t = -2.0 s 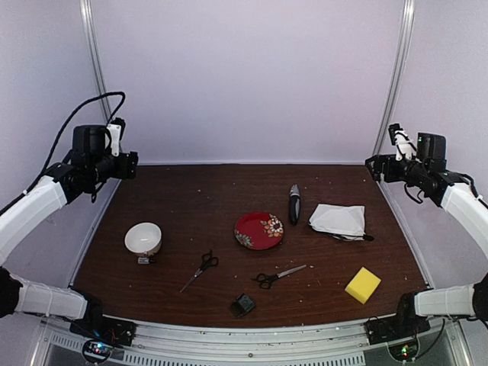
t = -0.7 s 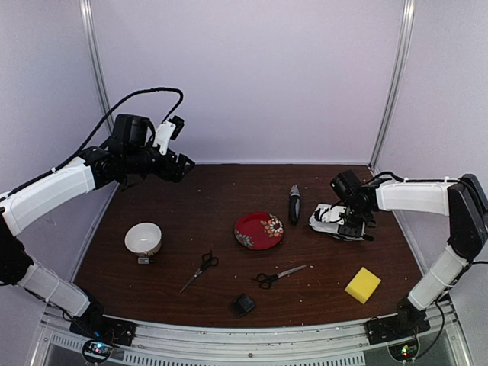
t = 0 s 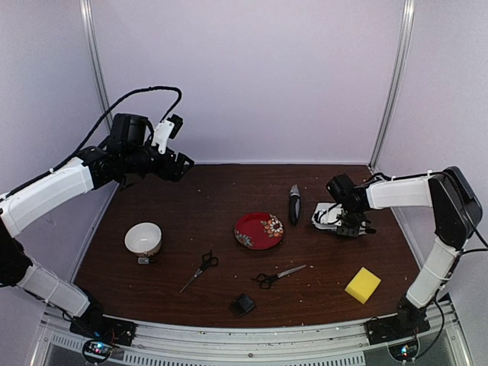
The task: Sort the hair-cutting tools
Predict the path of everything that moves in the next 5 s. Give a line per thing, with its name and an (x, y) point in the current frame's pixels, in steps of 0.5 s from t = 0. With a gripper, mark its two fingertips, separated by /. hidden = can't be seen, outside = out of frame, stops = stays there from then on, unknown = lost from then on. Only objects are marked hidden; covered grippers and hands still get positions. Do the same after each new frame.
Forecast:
white zippered pouch: (342, 218) (342, 217) (342, 217) (342, 217) (343, 215) (316, 232) (289, 232) (283, 234) (244, 214) (228, 234) (231, 249)
robot's left gripper: (174, 155)/(194, 165) (174, 155)/(194, 165) (175, 155)/(194, 165) (177, 157)/(196, 167) (192, 166)/(208, 178) (246, 196)/(255, 216) (271, 217)/(278, 240) (272, 226)/(272, 226) (222, 194)/(223, 195) (209, 218)/(209, 218) (217, 237)/(217, 237)
robot's right gripper: (346, 234)/(348, 221) (351, 223)/(355, 209) (364, 231)/(371, 217) (365, 229)/(370, 221) (366, 226)/(367, 225) (339, 232)/(339, 231) (309, 231)/(309, 231) (311, 233)/(310, 230) (301, 183)/(313, 178) (292, 189)/(309, 184) (289, 199)/(305, 194)

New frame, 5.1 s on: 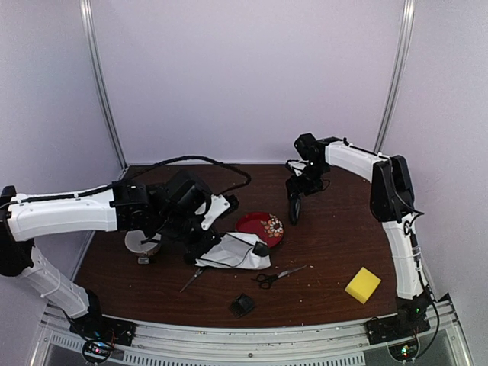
white zippered pouch: (232, 252) (232, 256) (232, 259) (230, 258) (233, 252) (242, 241) (248, 243) (253, 250) (260, 258) (262, 263) (265, 268)
black and silver hair clipper: (294, 204) (299, 205) (303, 205) (305, 204) (314, 200) (327, 183) (318, 181) (291, 198) (256, 234) (249, 252) (245, 267)
robot's left gripper: (218, 240)/(218, 240) (222, 250)/(222, 250) (223, 248)/(227, 254) (221, 245)/(227, 254) (226, 244)/(226, 245) (233, 234)/(233, 235) (239, 235)/(239, 235) (245, 242)/(245, 242) (253, 248)/(253, 248) (255, 254)/(255, 254) (252, 261)/(252, 261)
robot's right gripper: (290, 200)/(306, 195) (295, 206)/(306, 202) (298, 208)/(311, 203) (301, 207)/(309, 204) (307, 209)/(316, 205) (321, 189)/(328, 183) (331, 184)/(333, 174) (298, 214)/(291, 196) (237, 258)/(230, 242) (226, 253)/(218, 235) (250, 274)/(243, 259)

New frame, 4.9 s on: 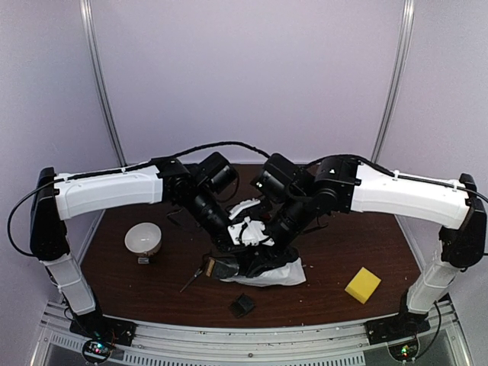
white zippered pouch: (265, 268) (265, 273) (298, 269) (321, 263) (328, 258) (331, 256) (332, 256) (332, 256) (333, 256) (332, 257) (329, 257)
black and silver hair clipper: (243, 267) (261, 266) (275, 270) (287, 272) (309, 256) (324, 241) (327, 236) (328, 234) (328, 235) (329, 237) (332, 239)
robot's left gripper: (252, 259)/(253, 259) (253, 266)/(253, 266) (253, 272)/(257, 274) (229, 266)/(236, 272) (246, 255)/(254, 262) (272, 243)/(281, 249) (287, 244)/(295, 249) (293, 249)/(298, 252) (293, 254)/(298, 256) (291, 261)/(291, 261) (290, 252)/(290, 252)
robot's right gripper: (247, 275)/(240, 260) (266, 267)/(261, 251) (278, 273)/(272, 257) (290, 277)/(284, 262) (310, 260)/(307, 246) (320, 251)/(320, 238) (322, 245)/(324, 233) (323, 244)/(324, 232) (323, 244)/(324, 233) (324, 247)/(325, 235) (330, 249)/(329, 237)

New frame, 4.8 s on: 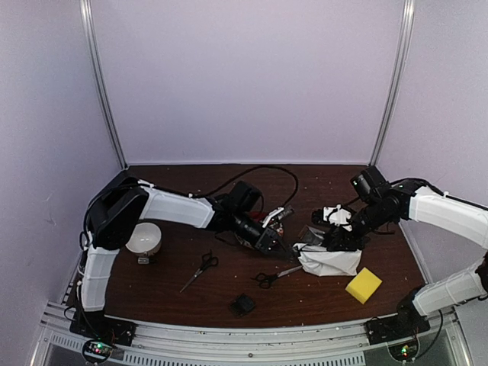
white zippered pouch: (329, 259) (329, 254) (326, 255) (320, 260) (316, 259) (310, 260) (310, 260) (308, 263) (310, 262) (303, 257) (300, 257)
black and silver hair clipper: (331, 239) (334, 239) (329, 241) (314, 244) (311, 241) (309, 242) (309, 242) (309, 244) (312, 256) hidden hidden
robot's left gripper: (289, 256)/(289, 256) (290, 252)/(290, 252) (289, 253)/(289, 253) (289, 254)/(289, 254) (280, 255)/(280, 255) (266, 261)/(266, 261) (268, 255)/(268, 255) (266, 254)/(266, 254) (270, 242)/(271, 242) (270, 239)/(271, 239) (269, 246)/(270, 246)
robot's right gripper: (328, 249)/(328, 237) (333, 251)/(332, 239) (333, 248)/(333, 235) (324, 250)/(326, 231) (319, 211)/(326, 198) (303, 231)/(314, 222) (301, 240)/(308, 235) (306, 239)/(310, 234) (303, 259)/(304, 250) (312, 252)/(315, 235) (331, 246)/(340, 235)

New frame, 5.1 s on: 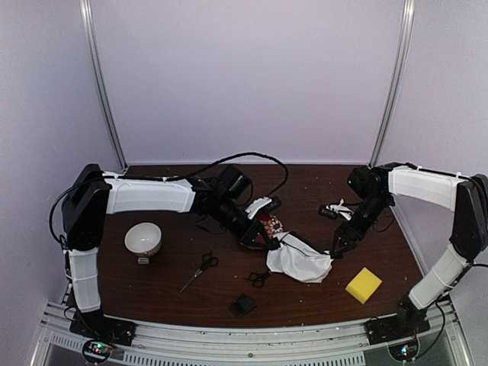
white zippered pouch: (300, 257) (302, 258) (311, 258) (319, 261) stops
black-handled thinning scissors: (269, 273) (269, 273) (269, 273) (269, 273) (269, 273) hidden hidden hidden hidden (275, 251) (284, 256)
robot's left gripper: (270, 247)/(270, 247) (268, 246)/(269, 247) (286, 247)/(286, 247) (285, 247)/(291, 251) (262, 268)/(264, 272) (256, 282)/(258, 288) (258, 286)/(261, 292) (261, 286)/(261, 287) (250, 270)/(250, 271) (271, 263)/(271, 264) (260, 278)/(260, 278)
robot's right gripper: (332, 254)/(340, 246) (337, 258)/(337, 257) (350, 246)/(350, 246) (356, 240)/(361, 237) (353, 220)/(359, 212) (348, 219)/(354, 212) (349, 219)/(355, 211) (349, 220)/(354, 213) (353, 228)/(358, 217) (335, 244)/(338, 230) (325, 242)/(325, 238)

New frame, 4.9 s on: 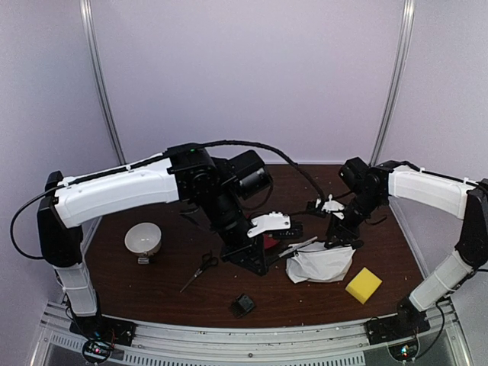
white zippered pouch: (321, 261) (318, 259) (309, 260) (301, 261) (300, 262) (299, 254) stops
black-handled thinning scissors: (287, 252) (278, 266) (280, 272) (282, 278) (280, 262) (289, 256) (293, 254) (295, 253) (298, 251) (299, 253) (299, 256)
robot's left gripper: (263, 274)/(263, 274) (253, 284)/(253, 285) (267, 287)/(267, 288) (275, 290)/(275, 291) (263, 281)/(263, 281) (278, 270)/(279, 270) (282, 269)/(282, 270) (284, 267)/(285, 267) (294, 262)/(294, 262) (283, 242)/(288, 247) (262, 231)/(270, 237)
robot's right gripper: (326, 246)/(327, 236) (318, 238)/(318, 237) (299, 242)/(299, 242) (296, 240)/(296, 239) (321, 231)/(324, 222) (338, 252)/(342, 244) (334, 246)/(337, 242) (332, 240)/(333, 240) (333, 242)/(333, 241) (333, 239)/(333, 237) (339, 238)/(341, 223)

